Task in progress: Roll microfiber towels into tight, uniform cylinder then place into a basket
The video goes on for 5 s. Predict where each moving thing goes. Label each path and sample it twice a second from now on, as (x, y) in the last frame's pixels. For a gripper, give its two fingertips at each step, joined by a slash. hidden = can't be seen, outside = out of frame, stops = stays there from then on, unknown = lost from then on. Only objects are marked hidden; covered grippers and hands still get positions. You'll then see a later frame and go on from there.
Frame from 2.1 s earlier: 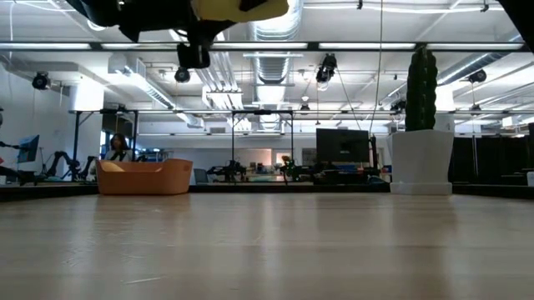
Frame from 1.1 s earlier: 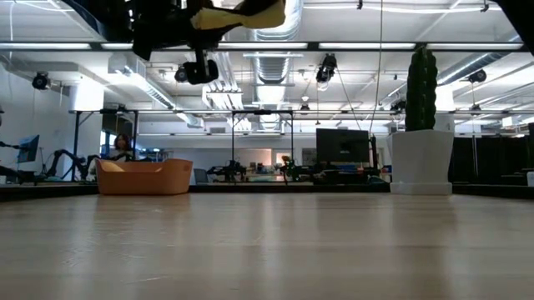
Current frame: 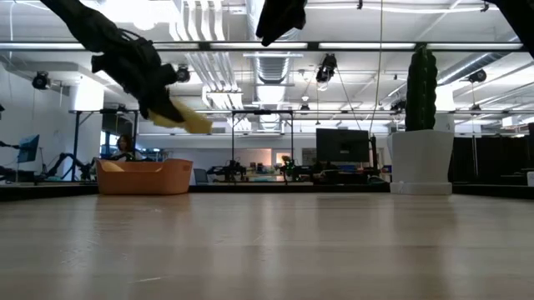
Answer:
yellow microfiber towel: (180, 117) (166, 151) (143, 167) (145, 167) (146, 166) (146, 165) (143, 165) (140, 166) (140, 168) (140, 171) (139, 173)
robot's left gripper: (182, 120)/(182, 119) (166, 155)/(166, 155) (150, 178)/(151, 178) (165, 167)/(165, 167) (152, 173)/(153, 173) (148, 171)/(155, 173) (134, 167)/(144, 171) (133, 166)/(139, 170) (152, 169)/(160, 170) (133, 162)/(142, 169) (143, 150)/(151, 156)
robot's right gripper: (259, 36)/(263, 44) (263, 38)/(268, 46) (265, 37)/(270, 46) (265, 37)/(269, 45) (269, 31)/(273, 40) (270, 29)/(274, 38) (266, 29)/(271, 37) stops

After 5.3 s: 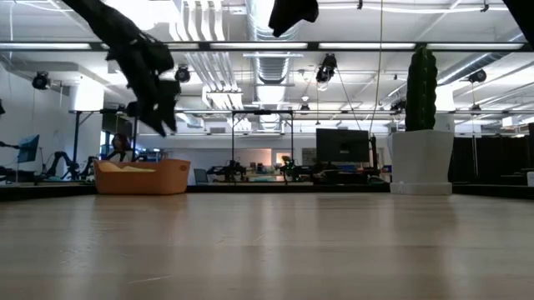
robot's left gripper: (162, 137)/(172, 134) (177, 55)/(178, 52) (164, 51)/(164, 51) (151, 61)/(151, 61) (134, 73)/(134, 73) (148, 85)/(148, 85) (147, 109)/(147, 109) (140, 140)/(140, 140) (138, 162)/(138, 162) (142, 140)/(142, 140) (142, 88)/(142, 88)
robot's right gripper: (270, 29)/(274, 36) (303, 36)/(304, 36) (340, 48)/(340, 49) (368, 73)/(368, 73) (398, 84)/(398, 84) (407, 94)/(407, 94) (412, 94)/(412, 95) (412, 103)/(412, 103) (412, 113)/(412, 114) stops

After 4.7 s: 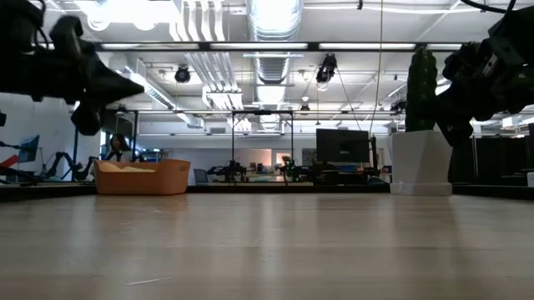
robot's left gripper: (144, 107)/(144, 107) (142, 89)/(142, 89) (142, 87)/(142, 87) (141, 87)/(141, 87) (142, 81)/(142, 81) (143, 85)/(143, 85) stops
robot's right gripper: (412, 115)/(412, 115) (412, 106)/(412, 106) (423, 72)/(423, 72) (441, 61)/(441, 61) (440, 66)/(440, 66) stops

